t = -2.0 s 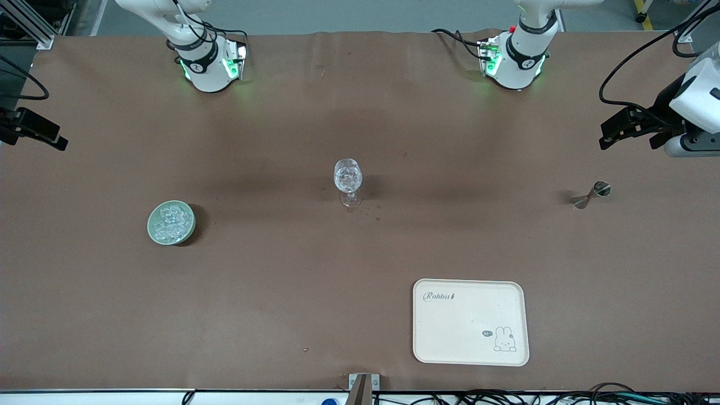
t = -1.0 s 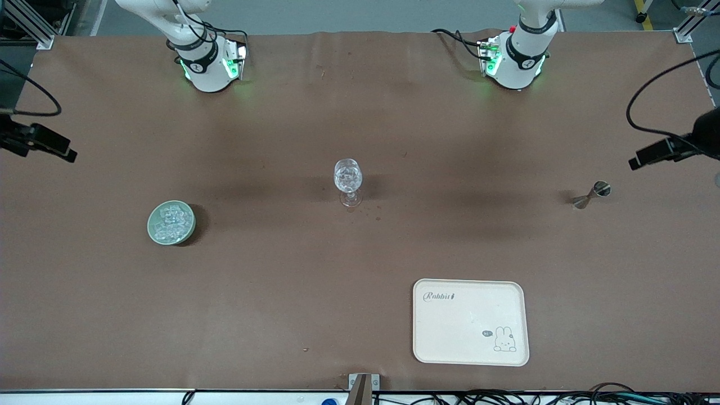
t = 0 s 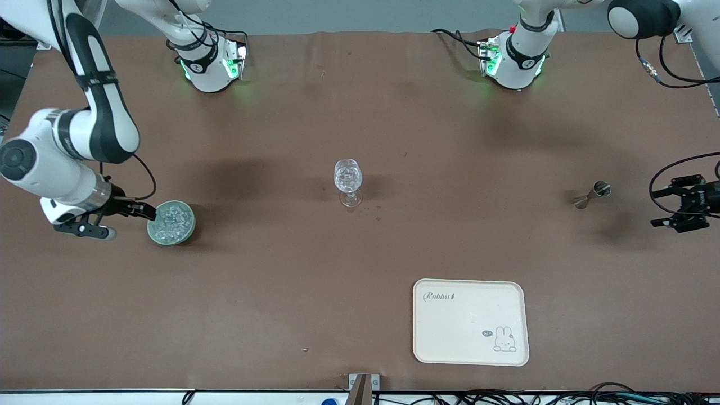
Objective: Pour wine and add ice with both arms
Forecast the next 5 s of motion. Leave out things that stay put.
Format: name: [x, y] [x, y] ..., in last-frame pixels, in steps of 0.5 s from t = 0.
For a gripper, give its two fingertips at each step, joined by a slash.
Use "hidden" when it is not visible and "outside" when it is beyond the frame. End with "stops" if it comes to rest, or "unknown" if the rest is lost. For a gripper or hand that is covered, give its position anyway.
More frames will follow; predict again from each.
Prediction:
steel jigger: [593, 195] [593, 195] [593, 195] [593, 195] [593, 195] [593, 195] [597, 193] [604, 193] [592, 192] [548, 192] [483, 181]
clear ice cube: [177, 220] [177, 220] [177, 220] [177, 220] [177, 220] [177, 220] [177, 220] [164, 223] [115, 216] [76, 193] [68, 177]
robot's left gripper: [653, 223]/[653, 197] [619, 219]/[618, 192] [608, 213]/[604, 187] [598, 208]/[592, 181] [594, 207]/[586, 182] [589, 205]/[584, 190] [591, 198]/[588, 191] [600, 198]/[598, 191] [590, 195]/[588, 188] [536, 197]/[534, 190] [469, 188]/[469, 180]
robot's right gripper: [127, 213]/[152, 217] [146, 220]/[163, 224] [152, 221]/[168, 225] [159, 220]/[174, 224] [163, 220]/[176, 224] [166, 220]/[176, 222] [168, 220]/[175, 222] [155, 221]/[163, 223] [102, 216]/[112, 218] [52, 181]/[63, 183] [37, 162]/[48, 164]

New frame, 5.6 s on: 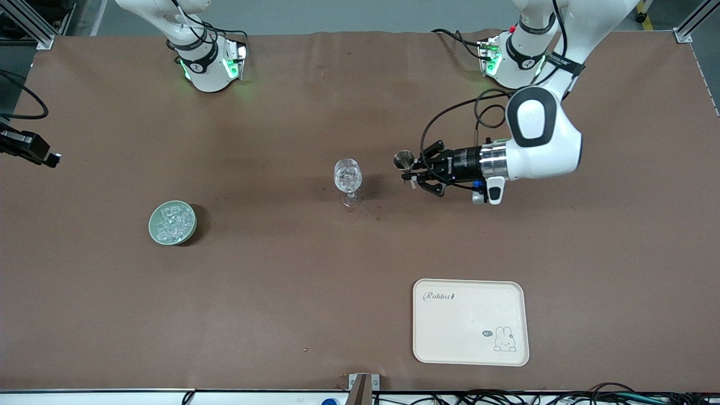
steel jigger: [403, 168] [379, 163] [372, 169] [362, 171] [360, 169] [360, 169] [360, 169] [359, 168] [359, 168] [371, 179] [390, 196]
clear ice cube: [59, 158] [59, 157] [59, 155] [59, 155] [59, 155] [60, 155] [60, 155] [60, 155] [60, 155] [100, 153] [163, 149]
robot's left gripper: [403, 177]/[403, 169] [382, 174]/[382, 166] [378, 179]/[379, 172] [371, 184]/[372, 177] [369, 178]/[371, 171] [371, 181]/[374, 174] [373, 180]/[376, 174] [371, 180]/[374, 174] [373, 180]/[376, 173] [367, 178]/[370, 171] [397, 207]/[399, 199]
robot's right gripper: [45, 161]/[56, 163] [45, 160]/[56, 162] [44, 159]/[55, 161] [44, 159]/[55, 160] [44, 159]/[56, 160] [45, 159]/[57, 160] [45, 159]/[57, 160] [46, 159]/[57, 160] [46, 159]/[58, 160] [56, 156]/[68, 157] [150, 149]/[160, 152]

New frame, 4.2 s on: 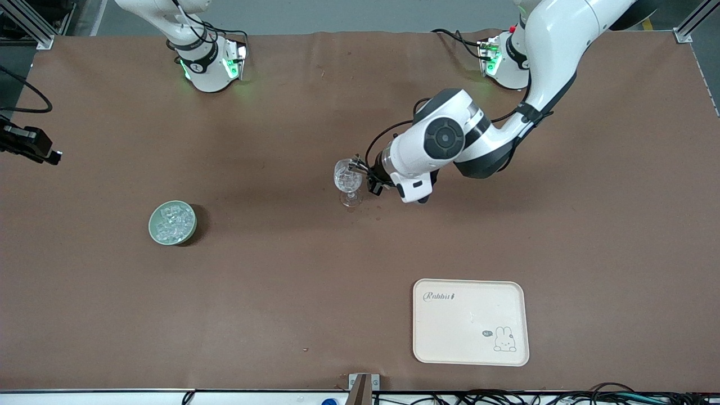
steel jigger: [359, 168] [377, 185] [406, 212] [454, 257] [502, 302] [504, 313] stops
clear ice cube: [60, 155] [122, 151] [190, 151] [267, 159] [344, 167] [354, 172] [354, 175] [354, 175] [352, 177] stops
robot's left gripper: [370, 178]/[373, 171] [373, 185]/[376, 178] [421, 226]/[422, 218] [488, 269]/[486, 261] [504, 311]/[500, 304] [501, 322]/[497, 316] [506, 327]/[498, 315] [519, 324]/[500, 294] [536, 307]/[522, 275] [578, 310]/[573, 276] [655, 315]/[648, 279]
robot's right gripper: [46, 159]/[58, 160] [79, 153]/[90, 155] [199, 153]/[209, 158] [307, 167]/[315, 172] [332, 164]/[339, 169] [337, 166]/[344, 171] [339, 169]/[347, 173] [340, 169]/[347, 173] [338, 168]/[349, 174] [326, 166]/[356, 181] [225, 170]/[262, 187]

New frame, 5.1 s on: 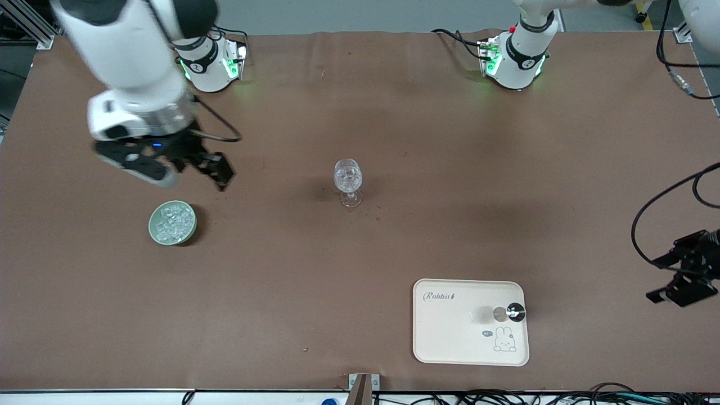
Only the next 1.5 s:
robot's left gripper: [650, 297]/[656, 266] [628, 224]/[668, 217] [608, 158]/[652, 157] [601, 161]/[647, 161]
robot's right gripper: [182, 170]/[221, 187] [49, 162]/[95, 175] outside/[34, 154] outside/[39, 154]

